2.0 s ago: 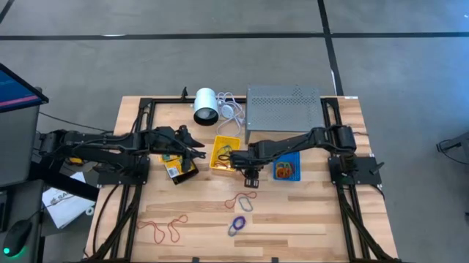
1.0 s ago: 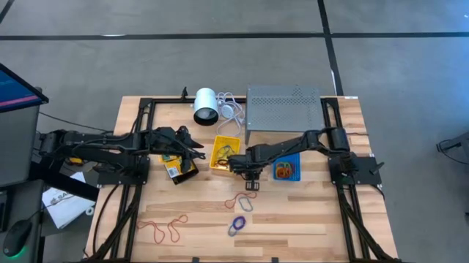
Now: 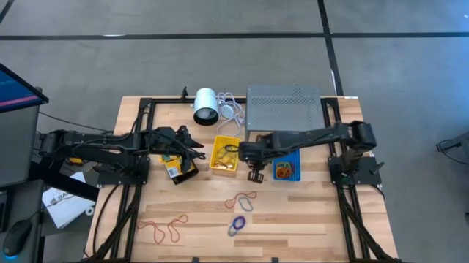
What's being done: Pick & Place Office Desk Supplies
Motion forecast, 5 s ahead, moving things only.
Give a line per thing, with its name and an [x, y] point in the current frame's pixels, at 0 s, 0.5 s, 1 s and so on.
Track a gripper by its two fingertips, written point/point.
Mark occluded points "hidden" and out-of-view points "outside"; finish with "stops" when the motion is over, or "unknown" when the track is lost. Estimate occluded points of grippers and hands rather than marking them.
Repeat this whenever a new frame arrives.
robot's left gripper: [204, 147]/[205, 154] [206, 146]/[206, 152] [206, 145]/[207, 151] [206, 145]/[207, 151] [206, 145]/[207, 151] [206, 145]/[207, 151] [206, 145]/[207, 151] [209, 150]/[209, 157] [220, 183]/[218, 190] [224, 195]/[223, 202] [228, 198]/[227, 205]
robot's right gripper: [252, 163]/[252, 163] [245, 154]/[245, 154] [238, 148]/[238, 148] [234, 146]/[234, 146] [231, 148]/[231, 148] [226, 157]/[226, 157] [225, 155]/[227, 149] [231, 155]/[234, 146] [262, 156]/[265, 150] [287, 158]/[290, 152] [294, 160]/[297, 155]

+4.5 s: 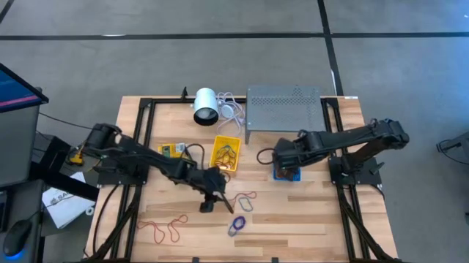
red elastic band: [240, 199] [240, 199] [240, 199] [239, 198] [232, 186] [221, 164] [220, 156] [221, 156] [221, 156] [222, 157] [223, 160]
robot's left gripper: [224, 195]/[223, 202] [228, 198]/[227, 205] [228, 196]/[227, 202] [226, 198]/[226, 198] [227, 191]/[227, 191] [227, 162]/[227, 162] [217, 145]/[217, 145] [219, 145]/[219, 145] [219, 145]/[219, 145] [220, 146]/[220, 146] [222, 152]/[222, 154]

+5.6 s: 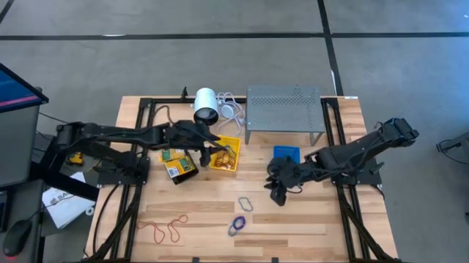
gray hair tie: [234, 229] [234, 229] [234, 229] [234, 229] [234, 229] [233, 229] [233, 229] [234, 232] [240, 223] [240, 203] [237, 182]
robot's left gripper: [221, 141]/[223, 150] [214, 160]/[213, 168] [212, 167]/[211, 174] stops
robot's right gripper: [265, 186]/[267, 180] [250, 216]/[252, 210] [243, 228]/[247, 221] [241, 222]/[245, 216] [238, 223]/[242, 217] [238, 226]/[241, 220] [238, 226]/[240, 222] [239, 225]/[239, 225] [239, 219]/[239, 219] [241, 195]/[241, 195] [238, 175]/[238, 175]

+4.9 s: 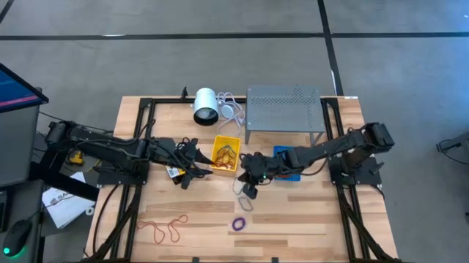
gray hair tie: [238, 186] [232, 168] [227, 159] [225, 156] stops
robot's left gripper: [214, 164]/[213, 173] [215, 163]/[214, 171] [216, 162]/[215, 171] [215, 163]/[214, 171] [215, 163]/[214, 171] [215, 163]/[214, 171] [215, 163]/[214, 171] [215, 163]/[214, 171] [216, 165]/[214, 173] [229, 175]/[228, 183] [233, 195]/[229, 203]
robot's right gripper: [239, 180]/[239, 180] [232, 160]/[232, 160] [225, 155]/[225, 155] [226, 153]/[226, 153] [227, 153]/[227, 153] [227, 153]/[227, 153] [226, 155]/[227, 151] [229, 157]/[233, 149] [255, 173]/[258, 167] [271, 185]/[274, 179] [269, 190]/[272, 184]

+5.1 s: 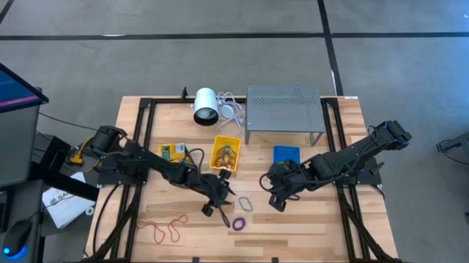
gray hair tie: [245, 204] [245, 204] [245, 204] [245, 204] [245, 203] [244, 200] [241, 194] [232, 172] [227, 156] stops
robot's left gripper: [235, 196]/[231, 203] [240, 204]/[235, 211] [243, 201]/[239, 208] [240, 201]/[237, 205] [241, 201]/[241, 201] [239, 201]/[239, 201] [239, 196]/[239, 196] [227, 174]/[227, 174] [221, 154]/[221, 154] stops

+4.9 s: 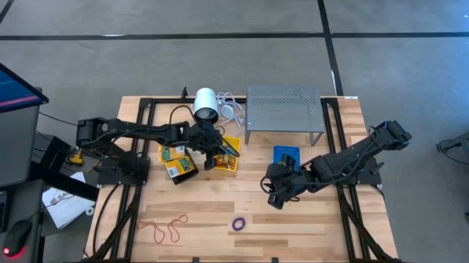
robot's left gripper: [225, 154]/[225, 154] [225, 154]/[225, 154] [224, 151]/[224, 152] [223, 145]/[224, 152] [231, 175]/[228, 182] [226, 197]/[222, 204] [219, 167]/[218, 175] [204, 157]/[203, 165] stops
robot's right gripper: [264, 184]/[267, 177] [264, 184]/[267, 177] [264, 184]/[267, 177] [264, 184]/[267, 177] [264, 184]/[266, 177] [258, 193]/[260, 186] [247, 213]/[248, 206] [244, 219]/[245, 212] [242, 222]/[244, 215] [241, 219]/[242, 212] [242, 223]/[244, 217]

